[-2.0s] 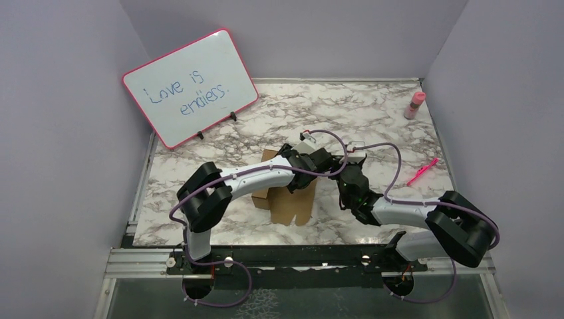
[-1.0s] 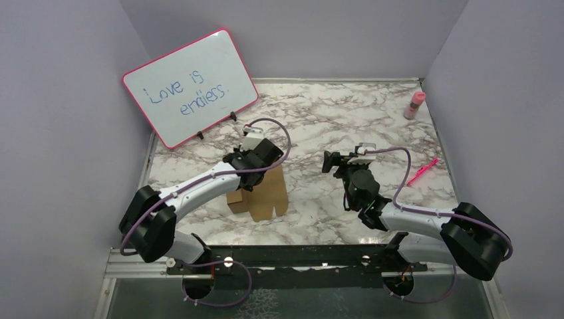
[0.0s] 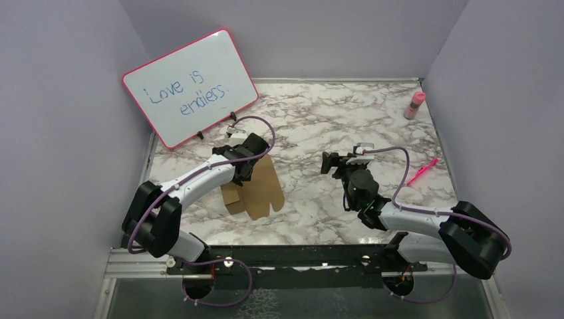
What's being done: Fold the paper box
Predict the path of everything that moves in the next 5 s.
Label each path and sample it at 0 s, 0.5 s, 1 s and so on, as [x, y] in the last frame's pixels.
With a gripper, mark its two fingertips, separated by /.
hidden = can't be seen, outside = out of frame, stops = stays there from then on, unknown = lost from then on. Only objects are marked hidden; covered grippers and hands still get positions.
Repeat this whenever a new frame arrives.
brown cardboard box: [252, 186] [249, 186] [263, 175] [270, 171] [275, 170] [277, 170] [285, 163] stops
robot's left gripper: [215, 174]/[235, 175] [216, 175]/[229, 174] [228, 171]/[240, 167] [250, 169]/[259, 163] [254, 174]/[262, 168] [249, 173]/[262, 164] [226, 157]/[247, 148] [213, 150]/[237, 146] [221, 133]/[245, 138] [228, 113]/[247, 127] [239, 120]/[247, 135]
robot's right gripper: [326, 151]/[348, 152] [325, 151]/[347, 152] [318, 150]/[341, 149] [291, 135]/[313, 129] [285, 153]/[302, 146] [289, 148]/[290, 147] [286, 141]/[287, 141] [279, 143]/[280, 140] [286, 145]/[293, 131] [312, 152]/[325, 137] [310, 154]/[320, 142]

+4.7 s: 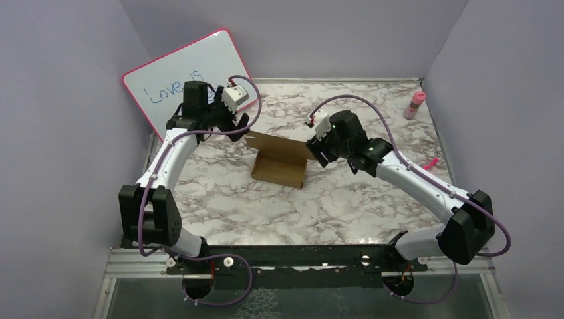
brown cardboard box: [281, 161] [281, 161] [281, 161] [282, 160] [284, 157] stops
robot's left gripper: [234, 111]/[249, 129] [244, 124]/[250, 138] [252, 127]/[256, 138] [256, 133]/[257, 136] [259, 137]/[259, 138] [262, 140]/[262, 140] [261, 134]/[262, 134] [261, 138]/[262, 138] [262, 138]/[264, 138] [262, 141]/[265, 141] [262, 143]/[265, 142]
robot's right gripper: [314, 155]/[326, 142] [311, 154]/[319, 144] [314, 157]/[317, 153] [315, 153]/[315, 152] [315, 153]/[315, 152] [317, 150]/[317, 150] [314, 145]/[314, 145] [312, 141]/[314, 141] [311, 141]/[313, 141] [310, 146]/[312, 146] [309, 146]/[311, 146]

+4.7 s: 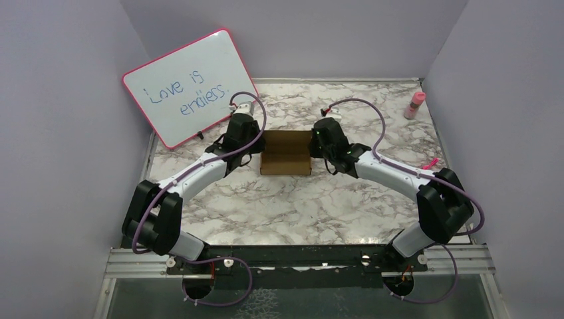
brown cardboard box: [285, 153] [284, 155] [283, 157] [283, 158] [283, 158] [283, 159] [282, 160] [281, 158] [281, 154] [281, 152] [290, 164]
robot's left gripper: [262, 142]/[265, 141] [262, 146]/[265, 146] [256, 156]/[265, 154] [243, 157]/[261, 155] [235, 137]/[253, 134] [249, 158]/[260, 155] [251, 171]/[261, 168] [247, 161]/[261, 158] [250, 147]/[263, 144] [258, 152]/[267, 150] [263, 158]/[275, 156]
robot's right gripper: [310, 146]/[311, 146] [311, 151]/[313, 151] [312, 158]/[322, 160] [312, 158]/[330, 157] [305, 141]/[324, 139] [304, 158]/[322, 155] [306, 170]/[320, 168] [305, 157]/[319, 155] [304, 145]/[315, 146] [302, 152]/[310, 153] [312, 168]/[321, 169]

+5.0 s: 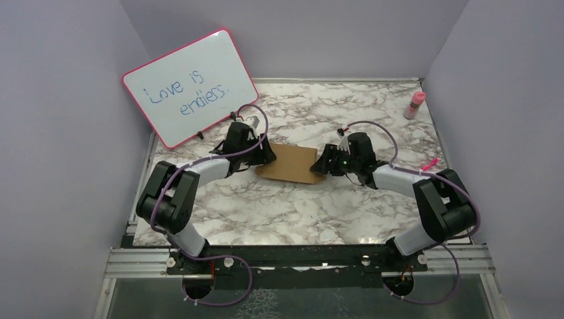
robot's left gripper: [263, 158]/[275, 156] [231, 137]/[252, 135] [206, 135]/[233, 134] [192, 139]/[220, 138] [191, 140]/[219, 138] [191, 141]/[219, 139] [197, 139]/[225, 138] [207, 152]/[231, 148] [223, 166]/[242, 157] [237, 178]/[254, 169] [250, 182]/[265, 173]
robot's right gripper: [312, 168]/[322, 169] [311, 163]/[326, 159] [289, 182]/[300, 166] [286, 184]/[291, 169] [287, 177]/[290, 168] [288, 167]/[288, 166] [284, 169]/[284, 169] [282, 181]/[284, 177] [280, 168]/[287, 155] [299, 138]/[309, 133] [297, 156]/[304, 155]

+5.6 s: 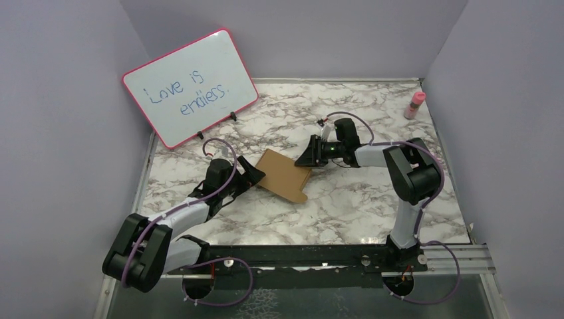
brown cardboard box: [283, 174] [282, 174] [281, 171] [281, 167] [284, 164] [286, 162] [289, 160] [288, 160] [285, 161] stops
robot's left gripper: [250, 184]/[264, 173] [250, 184]/[265, 173] [249, 175]/[263, 165] [244, 179]/[252, 171] [248, 181]/[258, 172] [262, 170]/[272, 163] [273, 169]/[281, 164] [270, 176]/[278, 171] [275, 178]/[283, 174] [276, 175]/[286, 170] [259, 165]/[276, 162]
robot's right gripper: [296, 163]/[300, 165] [295, 163]/[298, 164] [298, 162]/[300, 163] [299, 162]/[300, 163] [301, 162]/[303, 163] [302, 164]/[305, 166] [302, 158]/[305, 159] [295, 158]/[299, 158] [284, 153]/[288, 153] [281, 150]/[286, 148] [294, 131]/[306, 128]

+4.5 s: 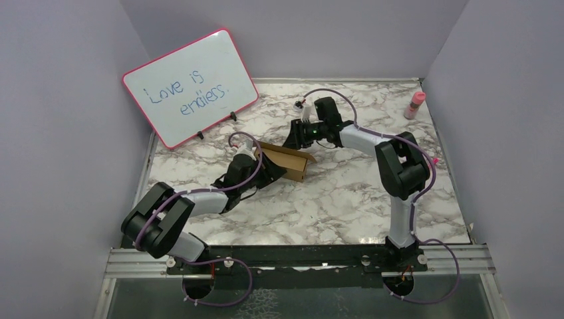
robot's left gripper: [276, 175]/[285, 170] [259, 165]/[276, 161] [232, 142]/[253, 145] [238, 141]/[255, 151] [243, 138]/[256, 149] [248, 142]/[256, 150] [250, 139]/[257, 146] [253, 142]/[254, 144] [253, 146]/[255, 147] [254, 153]/[255, 153] [255, 156]/[256, 156]
robot's right gripper: [281, 150]/[286, 148] [294, 131]/[306, 127] [313, 137]/[326, 132] [313, 156]/[322, 152] [309, 158]/[314, 155] [309, 159]/[311, 157] [309, 159]/[310, 158] [309, 159]/[310, 158] [310, 154]/[310, 154] stops

